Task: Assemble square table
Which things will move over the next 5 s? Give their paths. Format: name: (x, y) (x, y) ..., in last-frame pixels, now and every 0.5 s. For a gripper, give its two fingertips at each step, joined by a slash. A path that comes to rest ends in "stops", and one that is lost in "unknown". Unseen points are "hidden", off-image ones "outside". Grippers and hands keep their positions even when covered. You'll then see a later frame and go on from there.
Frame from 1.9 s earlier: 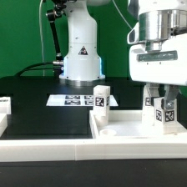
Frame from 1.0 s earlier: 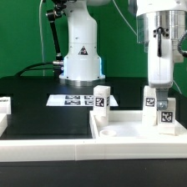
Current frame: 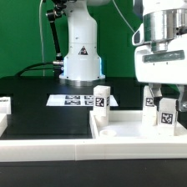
white square tabletop: (136, 129) (136, 129) (136, 129) (136, 129) (136, 129) (136, 129) (136, 129) (133, 127) (130, 127) stops
white tagged table leg: (168, 117) (168, 117) (168, 117) (168, 117) (168, 117) (167, 117) (167, 117) (165, 116) (161, 117) stops
gripper: (160, 105)/(181, 109) (145, 106)/(178, 108) (148, 106)/(184, 108) (157, 107)/outside (162, 109)/(178, 110) (162, 109)/(177, 110) (166, 108)/(175, 110) (168, 108)/(170, 111) (165, 108)/(166, 112) (155, 107)/(171, 113) (148, 107)/(176, 112)

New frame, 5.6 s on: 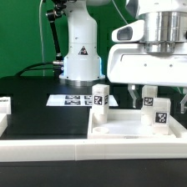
white square tabletop: (130, 127) (128, 127) (125, 126) (122, 125) stops
white tagged table leg: (161, 117) (159, 116) (154, 116) (151, 116) stops
gripper: (142, 108)/(177, 111) (143, 108)/(172, 110) (147, 108)/(164, 110) (142, 107)/(157, 109) (134, 101)/(164, 105) (121, 90)/(158, 92) (121, 90)/(158, 93) (87, 87)/(124, 89) (59, 84)/(95, 85) (13, 82)/(49, 84) (2, 82)/(37, 85)

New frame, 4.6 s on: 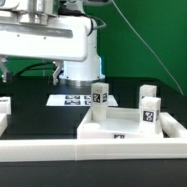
gripper: (9, 82)/(45, 84) (3, 83)/(37, 86) (8, 85)/(39, 89) outside/(30, 86) outside/(26, 85) outside/(21, 86) outside/(21, 87) outside/(19, 94) outside/(23, 97) outside/(23, 101) outside/(25, 103)

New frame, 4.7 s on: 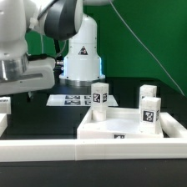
white tagged table leg: (4, 105) (4, 105) (4, 105) (4, 105) (4, 105) (4, 105) (4, 105) (6, 105) (14, 106) (23, 104) (29, 103)
gripper: outside/(25, 101) outside/(20, 102) outside/(19, 105) outside/(19, 106) outside/(16, 108) outside/(16, 107) outside/(17, 106) outside/(11, 107) (4, 108)/(15, 107) (23, 103)/(35, 103) (21, 104)/(33, 105)

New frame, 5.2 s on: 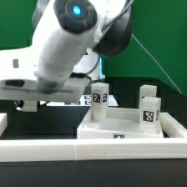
white tagged table leg: (28, 104) (25, 104) (29, 103) (32, 100) (54, 91) (65, 88) (78, 95) (89, 96) (89, 95) (86, 94) (88, 99)
gripper: (21, 105)/(34, 105) (19, 102)/(32, 103) (26, 97)/(41, 99) (16, 94)/(31, 97) (50, 79)/(66, 82) (54, 75)/(71, 77) (73, 85)/(89, 86) (79, 86)/(96, 86) (86, 85)/(102, 85) (85, 84)/(101, 85) (82, 86)/(97, 88)

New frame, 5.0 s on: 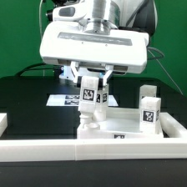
white tagged table leg: (88, 99) (82, 93) (84, 95) (87, 97) (89, 99) (93, 102) (92, 106) (92, 110) stops
gripper: (82, 86)/(97, 88) (75, 80)/(90, 82) (73, 81)/(89, 82) (86, 85)/(102, 86) (84, 88)/(99, 89) (86, 90)/(101, 90) (85, 94)/(100, 95) (85, 97)/(100, 98) (85, 100)/(100, 101) (79, 100)/(106, 102) (75, 98)/(109, 100)

